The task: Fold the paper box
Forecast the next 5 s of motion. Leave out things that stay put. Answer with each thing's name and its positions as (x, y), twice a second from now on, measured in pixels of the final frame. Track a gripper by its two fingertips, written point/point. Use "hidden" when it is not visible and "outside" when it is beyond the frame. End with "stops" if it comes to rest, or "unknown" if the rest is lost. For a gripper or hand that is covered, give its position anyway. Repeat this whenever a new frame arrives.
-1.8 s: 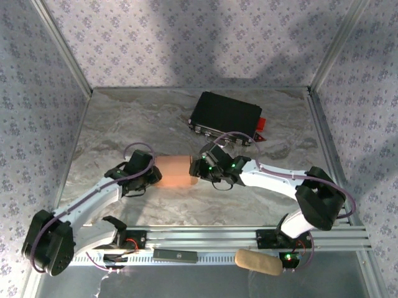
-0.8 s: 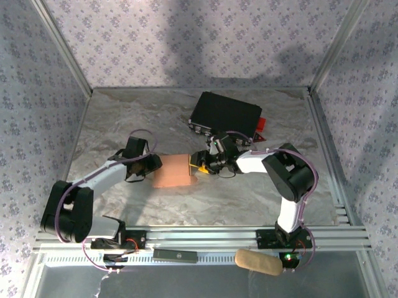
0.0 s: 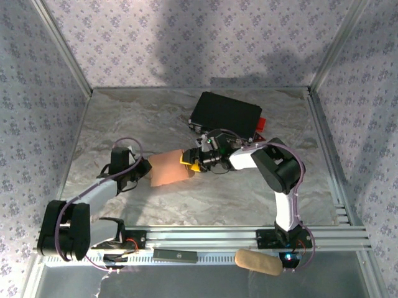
salmon-pink paper box: (169, 168) (166, 166) (165, 164) (170, 163) (174, 163) (178, 162) (175, 163) (171, 165) (168, 165) stops
robot's left gripper: (150, 166)/(150, 165) (147, 164)/(147, 164) (146, 163)/(146, 163) (142, 167)/(148, 162) (144, 175)/(155, 161) (159, 171)/(161, 156) (168, 167)/(166, 157) (160, 174)/(158, 165) (152, 173)/(150, 165) stops
robot's right gripper: (181, 161)/(188, 167) (177, 162)/(184, 167) (177, 162)/(184, 168) (176, 158)/(180, 162) (187, 157)/(190, 164) (192, 158)/(194, 166) (194, 159)/(196, 167) (197, 148)/(203, 159) (199, 157)/(207, 154) (188, 155)/(194, 148) (188, 159)/(192, 154)

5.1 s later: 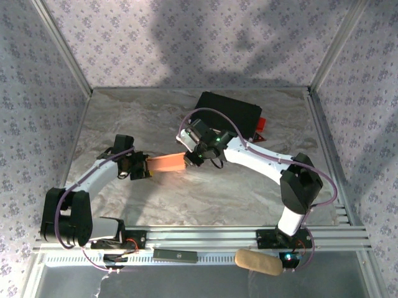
robot's left gripper: (151, 173)/(151, 164) (152, 172)/(151, 164) (152, 172)/(151, 164) (152, 173)/(151, 164) (152, 172)/(152, 164) (153, 171)/(153, 163) (154, 171)/(152, 162) (134, 173)/(140, 153) (141, 154)/(149, 152) (139, 154)/(149, 153) (141, 154)/(152, 152)
robot's right gripper: (188, 159)/(192, 155) (187, 157)/(188, 155) (187, 156)/(189, 155) (187, 154)/(187, 154) (185, 155)/(186, 155) (185, 155)/(186, 155) (186, 156)/(186, 156) (184, 154)/(185, 154) stops

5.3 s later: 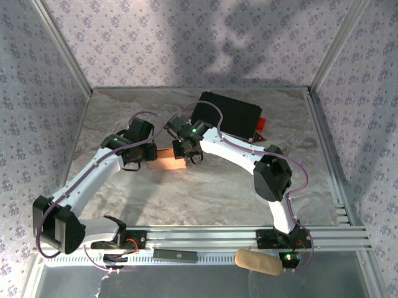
robot's left gripper: (140, 155)/(152, 153) (141, 155)/(153, 154) (143, 152)/(149, 151) (139, 154)/(144, 154) (138, 150)/(150, 150) (137, 152)/(148, 151) (136, 159)/(144, 158) (140, 155)/(145, 155) (143, 154)/(143, 154) (146, 154)/(147, 154) (147, 159)/(147, 159)

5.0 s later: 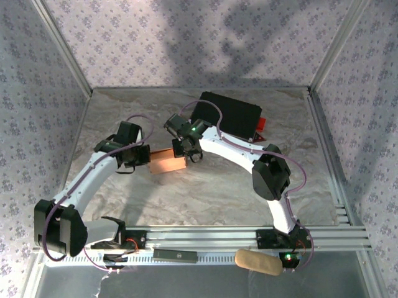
robot's left gripper: (147, 159)/(147, 159) (146, 165)/(152, 164) (136, 170)/(146, 154) (145, 170)/(145, 152) (145, 169)/(144, 155) (144, 168)/(142, 157) (144, 168)/(142, 157) (143, 168)/(141, 158) (142, 168)/(141, 158) (142, 169)/(141, 158) (136, 170)/(137, 158)
robot's right gripper: (183, 152)/(184, 152) (183, 153)/(183, 153) (181, 153)/(181, 153) (181, 153)/(181, 153) (180, 154)/(181, 154) (179, 158)/(182, 157) (175, 157)/(184, 157) (171, 147)/(180, 155) (175, 150)/(182, 160) (176, 152)/(180, 158) (177, 153)/(180, 158)

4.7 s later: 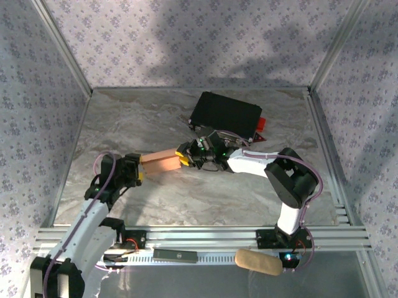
salmon-pink paper box: (161, 161) (161, 161) (161, 161) (161, 161) (161, 161) (164, 161) (167, 162) (174, 170) (177, 175) stops
robot's left gripper: (141, 172)/(140, 158) (136, 170)/(138, 163) (133, 167)/(135, 161) (138, 163)/(139, 157) (139, 165)/(140, 161) (140, 164)/(141, 161) (142, 167)/(144, 162) (153, 180)/(156, 173) (140, 166)/(148, 155) (101, 160)/(121, 148) (106, 157)/(128, 152)
robot's right gripper: (177, 153)/(180, 158) (177, 153)/(180, 158) (178, 153)/(181, 158) (178, 153)/(181, 158) (178, 153)/(181, 158) (178, 153)/(181, 158) (180, 155)/(183, 159) (194, 168)/(198, 171) (206, 158)/(224, 166) (279, 146)/(302, 156) (275, 153)/(296, 158)

